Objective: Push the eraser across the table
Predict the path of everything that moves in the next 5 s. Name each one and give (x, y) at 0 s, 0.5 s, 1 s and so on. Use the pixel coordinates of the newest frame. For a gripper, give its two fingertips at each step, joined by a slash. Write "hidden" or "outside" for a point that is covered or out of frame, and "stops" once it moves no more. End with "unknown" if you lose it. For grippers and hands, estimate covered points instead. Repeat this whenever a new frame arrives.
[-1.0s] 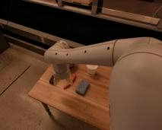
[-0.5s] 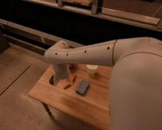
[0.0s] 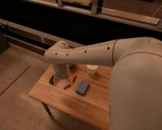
black eraser: (55, 77) (55, 77) (55, 77) (55, 77) (55, 77) (55, 77) (55, 77) (55, 77) (55, 77) (55, 77) (52, 77)
robot's right gripper: (56, 86)/(72, 84) (56, 86)/(72, 84) (56, 86)/(72, 84) (56, 84)/(72, 83) (56, 74)/(71, 73) (61, 72)/(75, 73) (65, 74)/(78, 76) (63, 77)/(76, 77) (64, 79)/(76, 78) (59, 77)/(71, 76) (55, 76)/(68, 75)

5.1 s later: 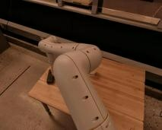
black eraser: (51, 77) (49, 76) (49, 76) (49, 76) (49, 76) (48, 76) (47, 76) (45, 76) hidden hidden hidden
robot's right gripper: (54, 76)/(67, 74) (49, 73)/(62, 72) (56, 71)/(69, 71) (64, 73)/(77, 72) (59, 76)/(71, 76) (56, 77)/(68, 76) (53, 76)/(66, 75) (50, 76)/(63, 74) (46, 73)/(58, 70) (43, 74)/(56, 71) (43, 72)/(55, 69)

